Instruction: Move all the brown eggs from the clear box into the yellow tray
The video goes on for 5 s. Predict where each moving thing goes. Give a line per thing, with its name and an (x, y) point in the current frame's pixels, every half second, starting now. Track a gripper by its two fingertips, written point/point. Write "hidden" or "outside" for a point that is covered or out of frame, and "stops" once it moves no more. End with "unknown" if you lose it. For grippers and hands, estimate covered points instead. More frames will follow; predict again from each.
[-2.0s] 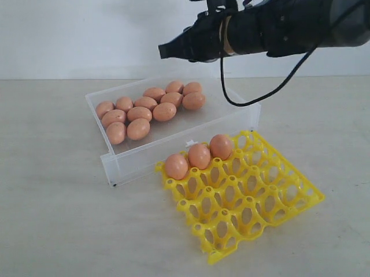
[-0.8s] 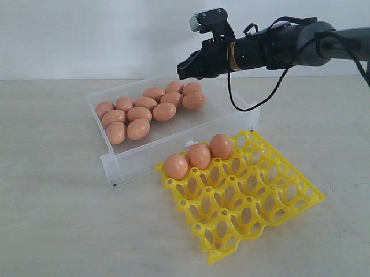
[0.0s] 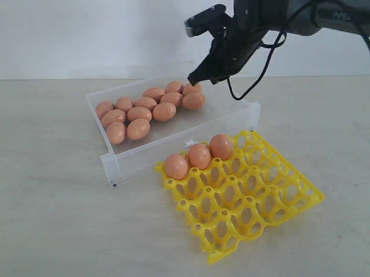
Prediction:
brown egg: (164, 112) (164, 112) (164, 112) (164, 112) (164, 112) (164, 111) (162, 111) (165, 104) hidden (298, 95) hidden
robot's right gripper: (215, 80)/(215, 80) (228, 110)/(228, 110) (196, 93)/(196, 93) (164, 112)/(164, 112) (152, 114)/(156, 98) (165, 118)/(165, 100) (164, 121)/(165, 105) (163, 113)/(172, 101) (208, 88)/(223, 81) (271, 116)/(291, 107) (260, 3)/(275, 6)

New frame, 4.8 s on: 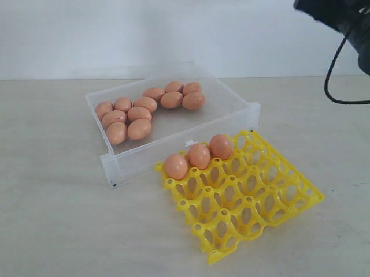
brown egg: hidden (243, 113) (248, 127) (245, 130) (242, 134) (242, 137) stops
robot's right gripper: outside (238, 118)/(247, 116) (242, 133)/(253, 130) (232, 142)/(244, 136) (233, 141)/(248, 135) (231, 137)/(253, 128) (227, 59)/(250, 50) (153, 67)/(185, 47) (126, 123)/(154, 102) (132, 112)/(139, 75) (109, 127)/(118, 120)

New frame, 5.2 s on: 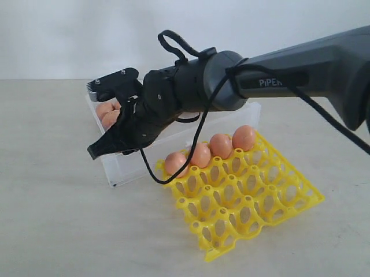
brown egg: hidden (139, 129) (138, 128) (134, 125) (134, 124) (135, 127) (141, 135) (145, 139) (146, 138) (153, 133) (151, 127)
robot's right gripper: (117, 146)/(127, 141) (115, 109)/(142, 121) (125, 106)/(145, 125) (123, 100)/(142, 120) (123, 105)/(149, 105) (127, 129)/(147, 122) (153, 152)/(172, 142) (140, 139)/(162, 133) (129, 128)/(151, 130) (142, 134)/(162, 137) (135, 113)/(156, 109)

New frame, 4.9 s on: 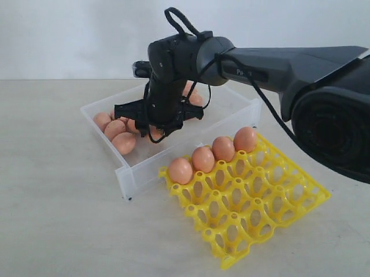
brown egg: (156, 129) (134, 120) (232, 67) (345, 68) (368, 50) hidden hidden hidden (199, 165) (193, 175) (190, 178)
robot's right gripper: (144, 131)/(164, 131) (92, 100)/(118, 93) (232, 71)/(257, 70) (351, 103)/outside outside outside/(300, 1) (207, 109)/(211, 100) (200, 166)/(204, 153) (195, 185)/(199, 170) (187, 190)/(195, 177) (188, 189)/(196, 175)

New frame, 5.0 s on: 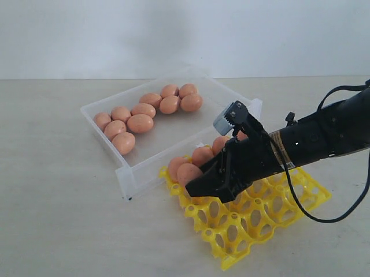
brown egg: (190, 178) (194, 189) (194, 189) (194, 189) (194, 189) (194, 189) (195, 190) (198, 194) stops
brown egg: (191, 103) (191, 103) (191, 103) hidden (191, 103) hidden (192, 103) (197, 106) (198, 105) (196, 107) (210, 81)
yellow egg tray: (243, 194) (243, 194) (243, 194) (243, 194) (243, 194) (243, 194) (244, 195) (247, 200) stops
robot's right gripper: (188, 189)/(196, 175) (186, 189)/(196, 174) (166, 125)/(167, 125) (150, 121)/(150, 121) (231, 95)/(231, 95) (172, 121)/(183, 111) (189, 89)/(200, 73) (202, 112)/(201, 93) (199, 118)/(196, 99) (194, 116)/(195, 100) (189, 83)/(204, 78)

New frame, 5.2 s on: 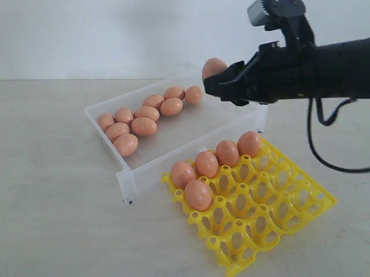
brown egg: (215, 71) (369, 55) (289, 60) (221, 77) (213, 129) (219, 154) (224, 165) (219, 167) (219, 167) (223, 180) (224, 184)
robot's right gripper: (208, 84)/(225, 78) (369, 64)/outside outside (206, 105)/(220, 98) (204, 149)/(214, 143) (214, 170)/(221, 164) (223, 172)/(232, 166) (216, 182)/(226, 172) (215, 179)/(225, 169) (212, 181)/(227, 166) (206, 168)/(222, 157)

